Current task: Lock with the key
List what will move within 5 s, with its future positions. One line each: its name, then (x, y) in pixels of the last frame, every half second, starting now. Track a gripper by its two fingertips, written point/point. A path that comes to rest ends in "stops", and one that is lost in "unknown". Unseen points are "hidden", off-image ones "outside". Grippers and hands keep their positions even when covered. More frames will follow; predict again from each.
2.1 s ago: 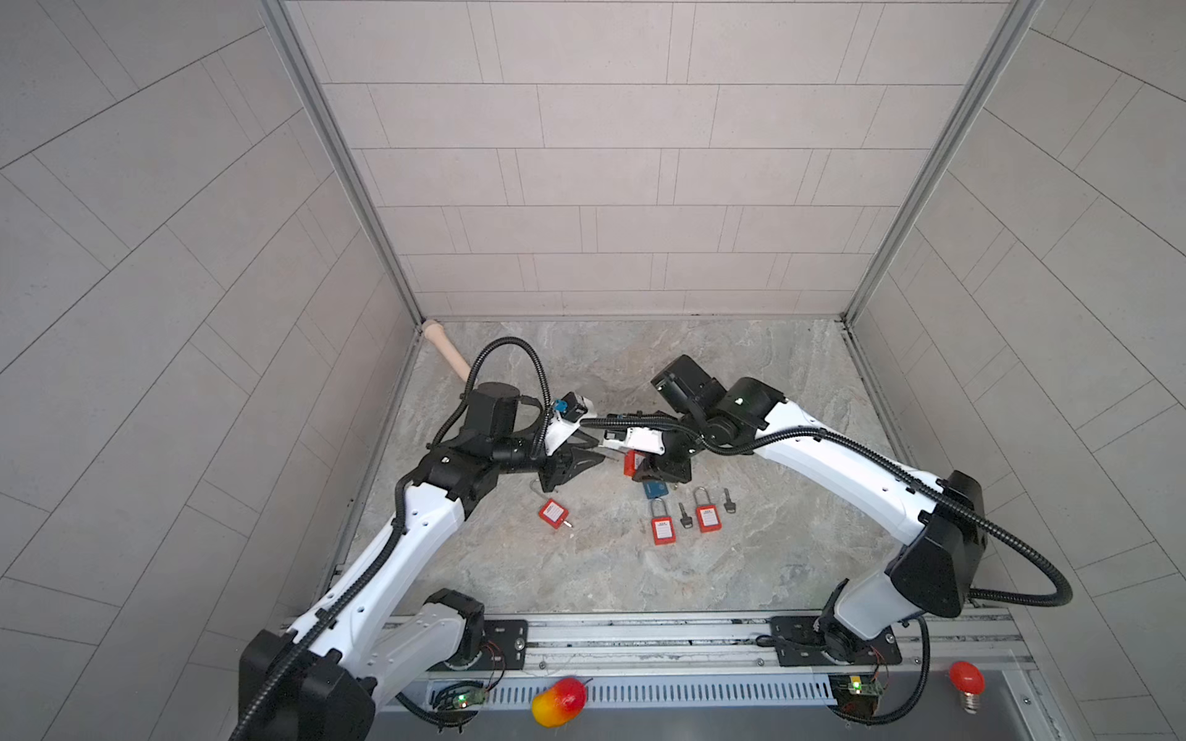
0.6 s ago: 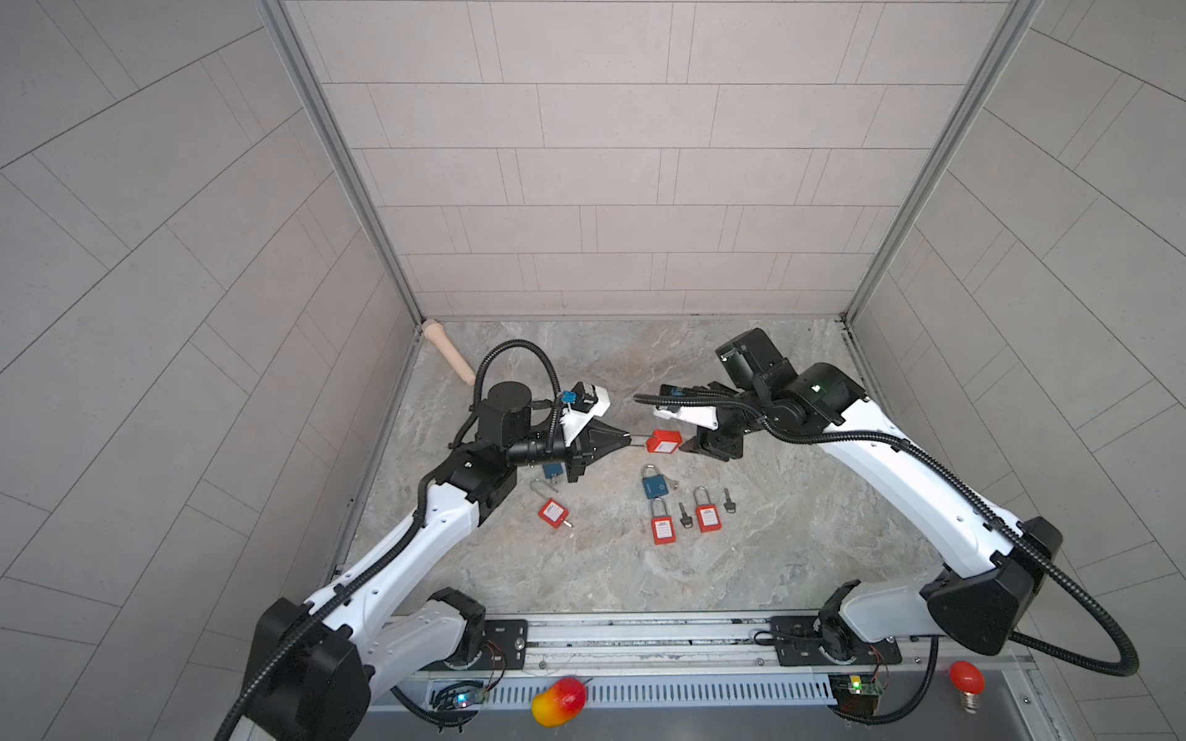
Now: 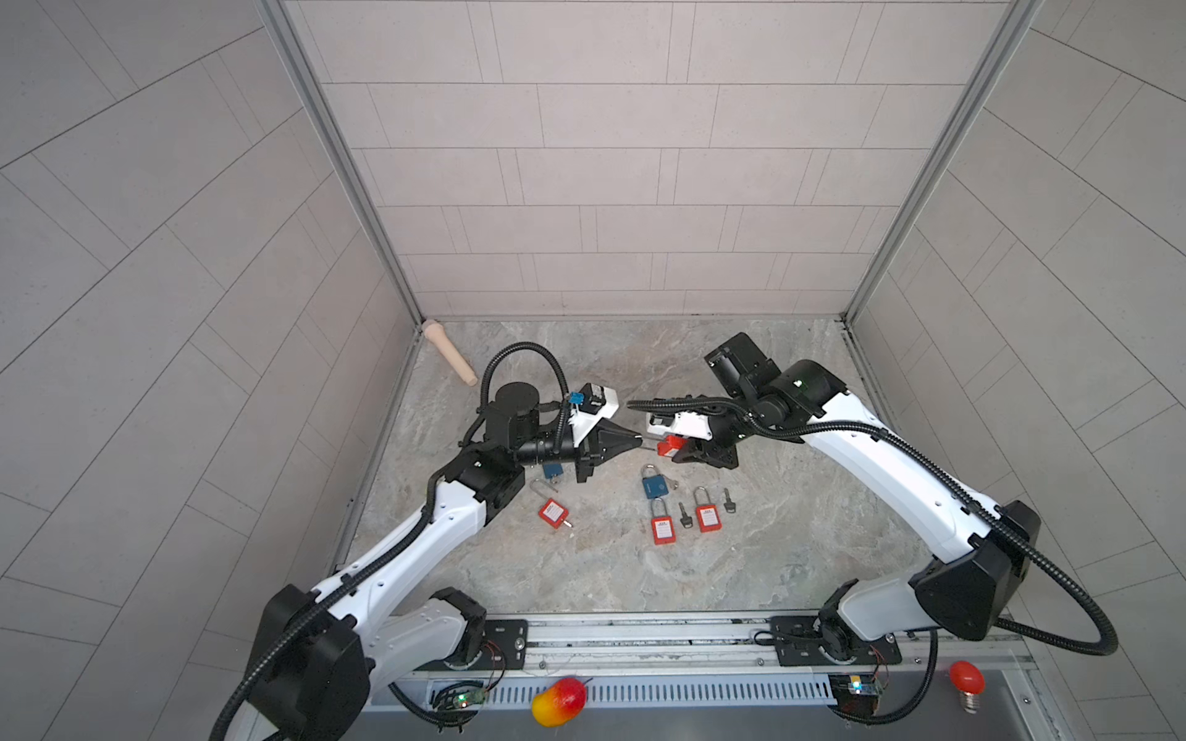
right gripper: (673, 459)/(676, 439) (676, 465)/(680, 443) (680, 461)/(684, 439) (678, 465)/(681, 443) (676, 465)/(680, 445) (700, 461)/(705, 442) (708, 455)/(712, 441) (702, 451)/(706, 442) (699, 454)/(702, 447) (704, 460)/(707, 453) (715, 465)/(716, 460)

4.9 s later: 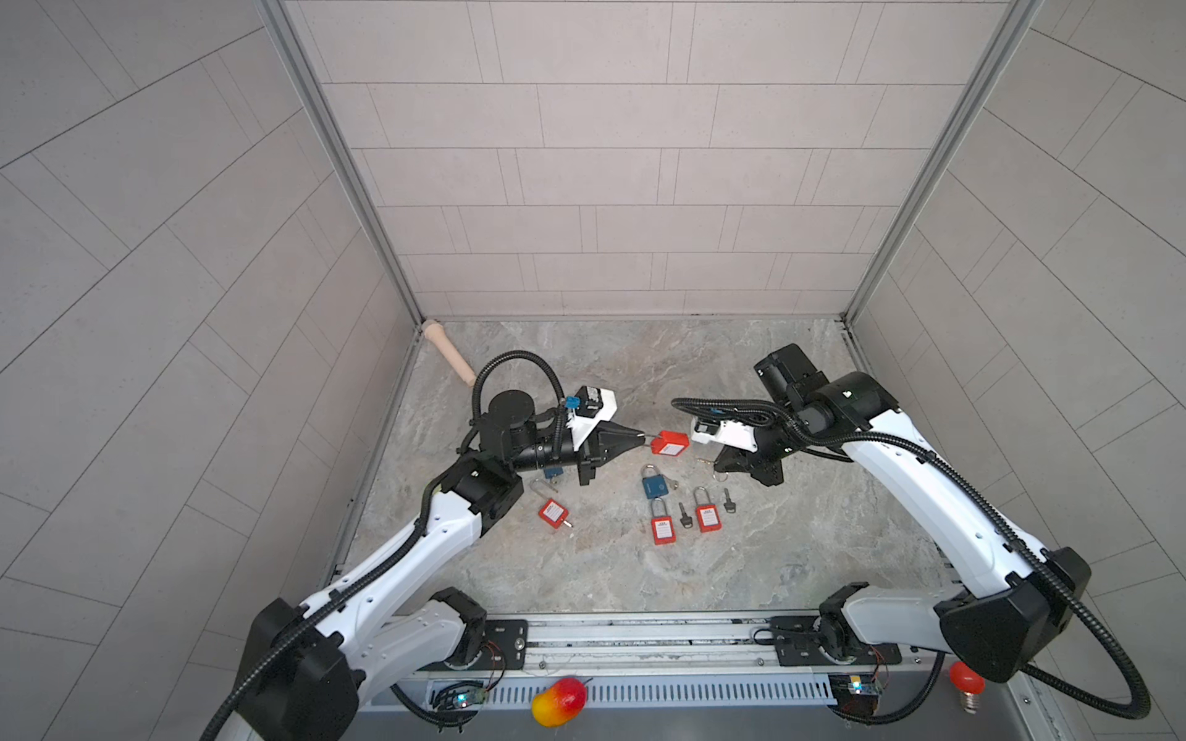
red padlock: (665, 443) (639, 472) (613, 521) (612, 537) stops
small key: (697, 446) hidden hidden hidden hidden hidden hidden hidden hidden (637, 545) (637, 546)
left gripper: (645, 439)/(645, 435) (626, 463)/(628, 459) (606, 509)/(612, 506) (606, 523)/(612, 521) (610, 528)/(616, 526) (610, 526)/(619, 525) (595, 498)/(606, 492) (560, 479)/(564, 461) (544, 475)/(549, 451) (543, 472)/(550, 446) (539, 467)/(545, 442)
right gripper: (713, 465)/(715, 459) (719, 465)/(721, 461) (699, 465)/(700, 461) (685, 468)/(687, 464) (669, 476)/(672, 472) (659, 491)/(663, 488) (646, 508)/(650, 504) (631, 536)/(636, 534) (629, 545)/(634, 542) (629, 545)/(637, 541) (618, 542)/(633, 538)

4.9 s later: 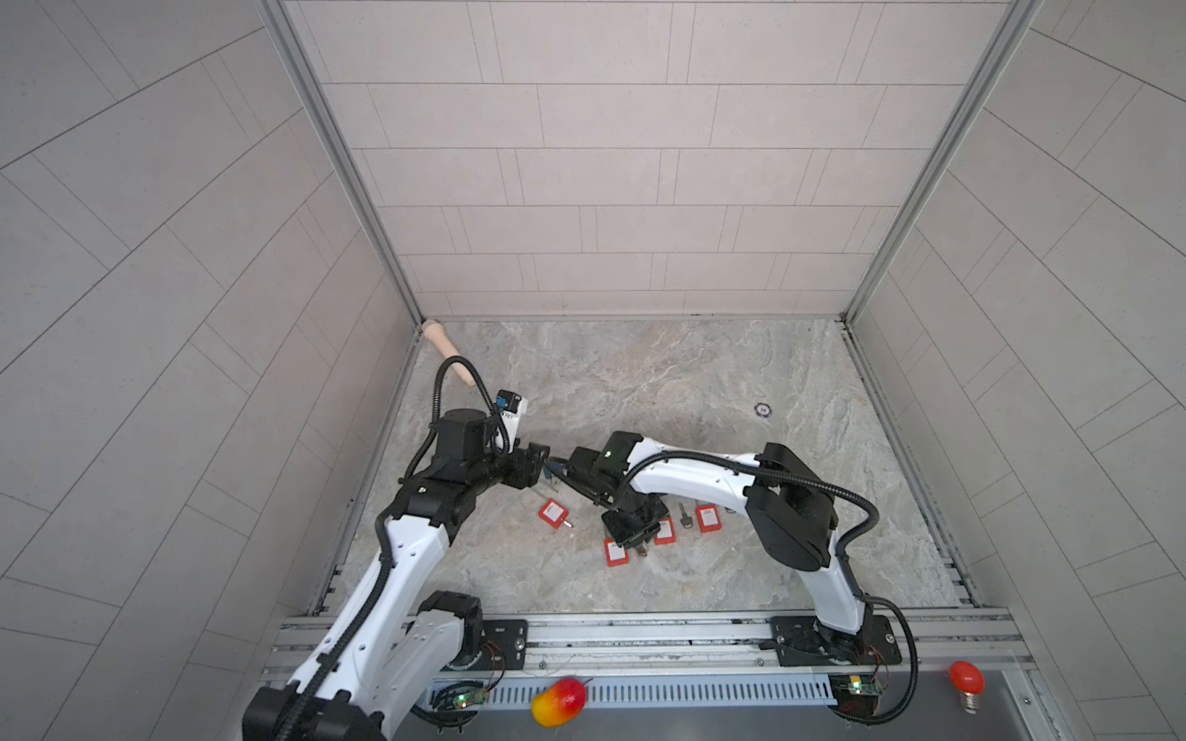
left gripper: (543, 471)/(550, 446) (522, 452)/(522, 422) (501, 435)/(494, 400) (494, 432)/(485, 395) (498, 432)/(490, 395) (501, 432)/(494, 395) (503, 433)/(497, 396) (505, 434)/(499, 397) (506, 435)/(501, 398) (509, 435)/(504, 398) (516, 431)/(514, 396)
right gripper: (626, 546)/(641, 541) (585, 525)/(601, 527) (546, 507)/(563, 513) (545, 511)/(561, 510) (549, 502)/(566, 503) (553, 493)/(570, 496) (551, 497)/(570, 501) (548, 504)/(570, 509) (545, 510)/(570, 515) (548, 512)/(574, 518) (577, 491)/(589, 484)

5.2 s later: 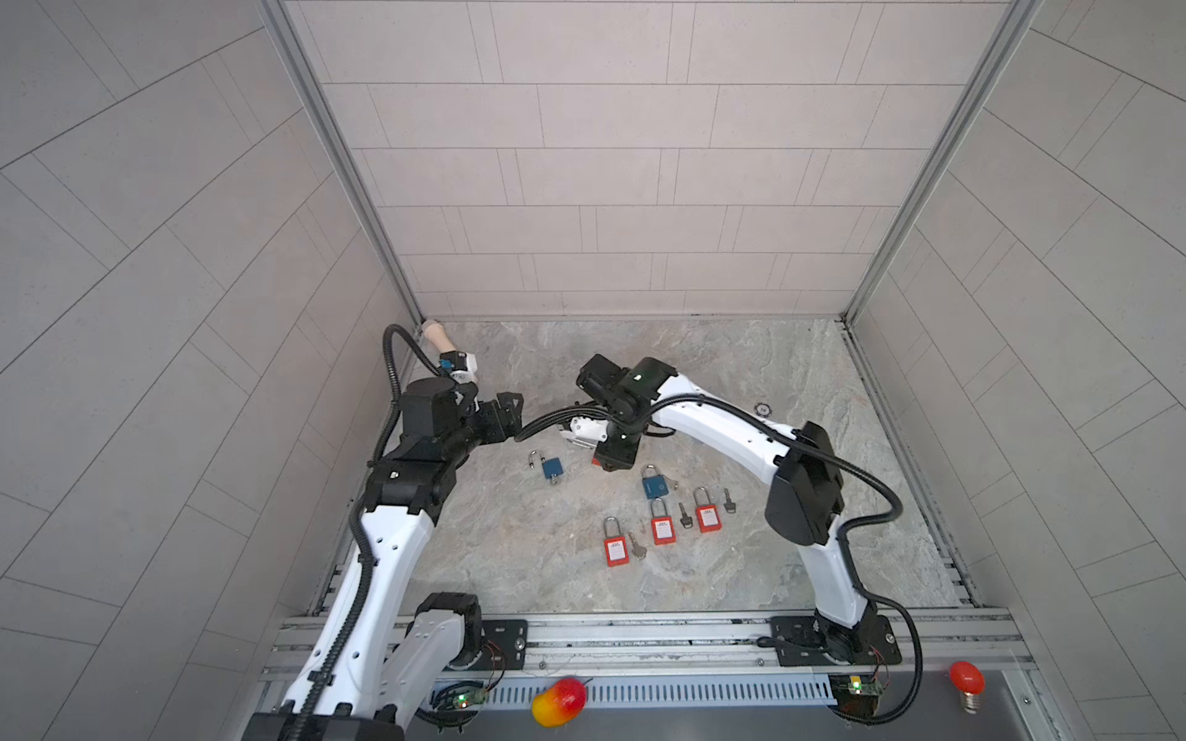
red padlock: (599, 454) (619, 454) (628, 452) (635, 450) (639, 449) hidden hidden hidden (665, 444) (672, 449) (671, 452)
left gripper: (521, 428)/(523, 395) (552, 439)/(556, 419) (595, 450)/(595, 439) (604, 447)/(604, 434) (612, 445)/(612, 434) (616, 445)/(616, 436) (618, 443)/(618, 437) (626, 443)/(626, 438) (641, 446)/(641, 440) (646, 451)/(646, 446) (643, 457)/(643, 450)
right gripper: (604, 469)/(602, 450) (628, 469)/(626, 448) (637, 467)/(636, 446) (647, 467)/(644, 445) (652, 469)/(649, 446) (653, 472)/(650, 448) (656, 471)/(653, 448) (673, 470)/(669, 446) (679, 461)/(679, 440) stops

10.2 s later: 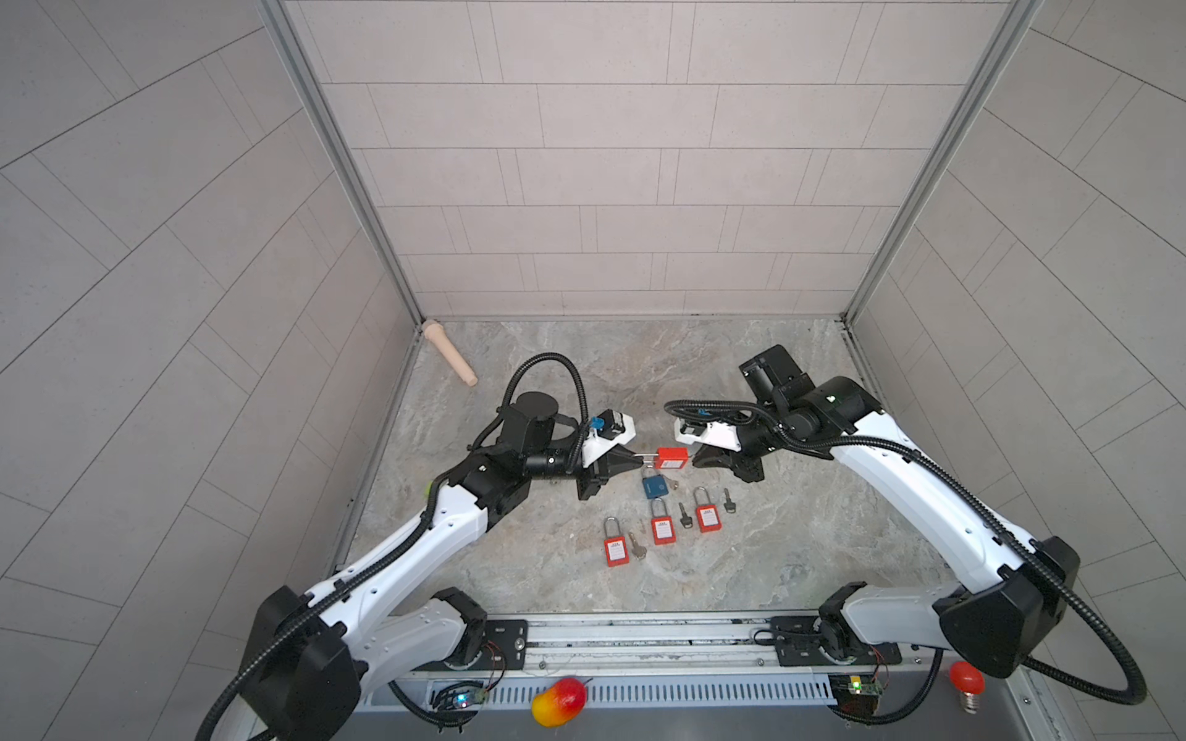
red padlock: (667, 458) (666, 461) (662, 461) (640, 469) (608, 497) (574, 535) (554, 548) stops
left gripper: (643, 465)/(643, 458) (643, 466)/(643, 459) (639, 466)/(639, 459) (619, 473)/(619, 466) (590, 498)/(592, 491) (560, 532)/(565, 524) (541, 543)/(549, 537) (543, 550)/(554, 545) (554, 539)/(565, 534) (544, 508)/(553, 498) (533, 477)/(540, 462)
right gripper: (693, 463)/(695, 458) (693, 467)/(695, 461) (702, 475)/(704, 470) (711, 473)/(713, 468) (710, 473)/(712, 468) (706, 484)/(710, 480) (704, 491)/(708, 487) (700, 491)/(704, 487) (697, 491)/(700, 487) (660, 509)/(664, 508) (623, 528)/(628, 528)

